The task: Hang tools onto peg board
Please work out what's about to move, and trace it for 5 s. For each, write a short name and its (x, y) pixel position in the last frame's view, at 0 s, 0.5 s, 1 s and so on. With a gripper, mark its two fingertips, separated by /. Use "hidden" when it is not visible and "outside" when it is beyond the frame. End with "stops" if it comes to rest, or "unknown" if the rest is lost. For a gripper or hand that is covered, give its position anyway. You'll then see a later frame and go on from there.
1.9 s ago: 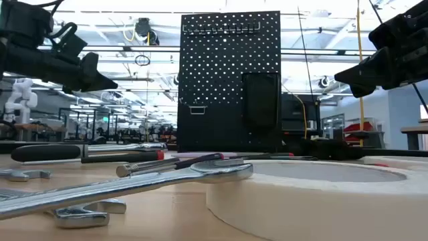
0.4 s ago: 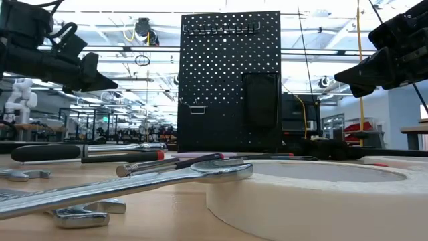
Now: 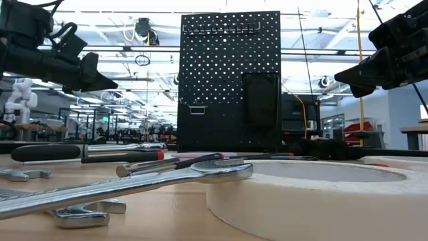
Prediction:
robot's left gripper: (118, 88)/(118, 88) (118, 88)/(118, 88) (118, 88)/(118, 88) (118, 88)/(118, 88) (118, 88)/(118, 88) (120, 86)/(120, 86) (124, 76)/(124, 76) (128, 32)/(128, 32) (132, 29)/(130, 25) (123, 61)/(121, 57) (119, 123)/(114, 121)
robot's right gripper: (335, 79)/(335, 79) (335, 79)/(335, 79) (335, 79)/(335, 79) (335, 79)/(335, 79) (334, 76)/(334, 76) (328, 59)/(327, 59) (319, 30)/(317, 37) (284, 10)/(282, 18) (267, 17)/(265, 25) (269, 28)/(266, 35) (271, 33)/(268, 39)

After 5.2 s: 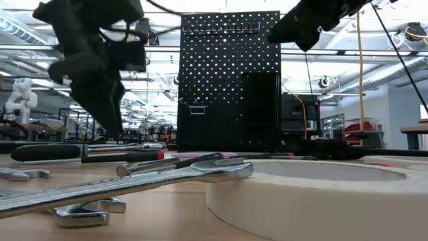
black-handled ratchet wrench: (89, 151) (99, 137) (110, 122) (183, 48) (243, 18) (261, 36) (262, 59) (262, 76) (254, 77) (251, 82) (257, 96)
black screwdriver with red cap: (99, 159) (87, 161) (76, 164) (49, 166) stops
robot's left gripper: (119, 137)/(115, 137) (117, 166)/(112, 170) (129, 136)/(128, 137) (212, 7)/(212, 5) (256, 5)/(257, 3) (266, 15)/(267, 14) (269, 40)/(271, 40) (262, 59)/(269, 59) (243, 54)/(249, 54) (234, 62)/(239, 62) (227, 66)/(231, 65)
robot's right gripper: (271, 33)/(268, 39) (273, 37)/(271, 44) (274, 43)/(271, 49) (316, 78)/(315, 82) (309, 78)/(309, 81) (314, 81)/(313, 84) (314, 81)/(313, 84) (314, 81)/(314, 84) stops

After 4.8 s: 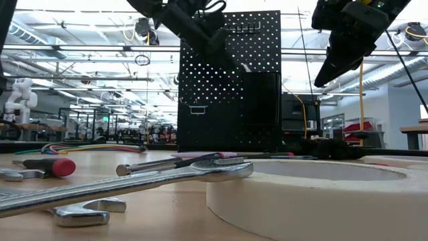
chrome socket extension bar: (148, 167) (148, 167) (148, 167) (148, 167) (148, 167) (148, 167) (147, 167) (143, 166) (151, 155) (196, 73) (249, 2)
robot's left gripper: (230, 69)/(234, 68) (219, 56)/(221, 55) (165, 83)/(161, 80) (165, 104)/(165, 94) (193, 135)/(200, 131) (156, 143)/(165, 141) (150, 156)/(161, 153) (152, 171)/(161, 171) (149, 171)/(149, 171) (197, 76)/(197, 76) outside
robot's right gripper: (316, 83)/(316, 86) (321, 82)/(320, 86) (282, 58)/(281, 63) (257, 92)/(255, 94) (271, 106)/(268, 108) (279, 113)/(276, 115) (279, 113)/(276, 115) (279, 114)/(276, 116) (283, 114)/(280, 116) (308, 89)/(307, 90) (308, 70)/(310, 70)

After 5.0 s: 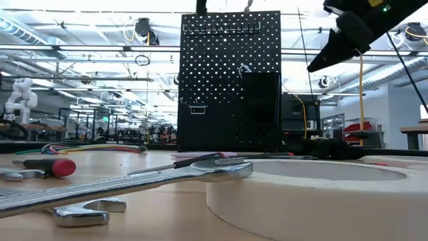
chrome socket extension bar: (249, 2) (258, 21) (261, 33) (261, 58) (261, 84) hidden hidden hidden hidden hidden hidden
pink pen-shaped tool: (204, 155) (204, 155) (204, 155) (204, 155) (204, 155) (204, 155) (204, 155) (204, 155) (204, 155) (206, 155) (250, 155)
robot's left gripper: outside (259, 20)/(259, 20) (262, 29)/(262, 29) (260, 46)/(260, 46) (252, 53)/(259, 50) (253, 23)/(259, 20) (195, 81)/(196, 80) (199, 122)/(203, 121) (199, 154)/(203, 155) (198, 167)/(198, 168) (221, 113)/(221, 113)
robot's right gripper: (308, 70)/(310, 70) (311, 73)/(313, 73) (311, 73)/(313, 72) (311, 74)/(313, 73) (311, 74)/(313, 74) (314, 79)/(314, 79) (306, 74)/(306, 76) (302, 74)/(302, 75) stops

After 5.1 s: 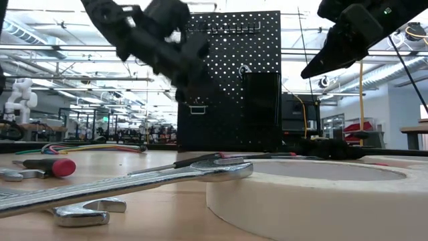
robot's left gripper: (227, 98)/(227, 98) (242, 95)/(243, 92) (244, 93)/(247, 88) (241, 98)/(243, 93) (241, 97)/(243, 93) (241, 97)/(243, 94) (241, 97)/(243, 94) (241, 97)/(243, 94) (240, 98)/(242, 95) (248, 113)/(249, 110) (253, 116)/(255, 114)
robot's right gripper: (302, 75)/(302, 76) (302, 94)/(302, 94) (297, 143)/(299, 141) (303, 146)/(303, 145) (313, 141)/(313, 142) (310, 144)/(310, 144) (308, 147)/(308, 147) (308, 146)/(308, 147) (307, 146)/(307, 146) (307, 146)/(307, 146) (305, 142)/(305, 143)

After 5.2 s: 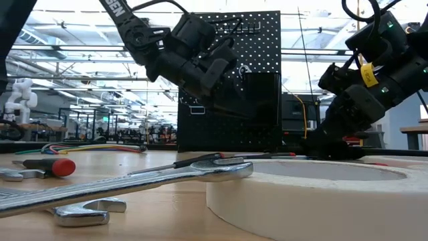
pink pen-shaped tool: (261, 155) (261, 155) (261, 155) (261, 155) (261, 155) (266, 154) (267, 153) (267, 153) (268, 148) (269, 141) (266, 114)
robot's left gripper: (253, 116)/(255, 113) (253, 116)/(255, 113) (253, 116)/(255, 113) (253, 116)/(255, 113) (254, 116)/(255, 112) (262, 108)/(264, 106) (261, 134)/(260, 135) (252, 151)/(250, 152) (248, 160)/(247, 160) (249, 143)/(249, 144) (245, 117)/(245, 117)
robot's right gripper: (305, 143)/(305, 144) (305, 144)/(305, 144) (305, 143)/(305, 143) (305, 150)/(305, 150) (305, 160)/(305, 160) (310, 169)/(310, 169) (312, 171)/(312, 171) (312, 171)/(312, 171) (312, 171)/(312, 171) (308, 150)/(308, 150) (308, 107)/(307, 111)

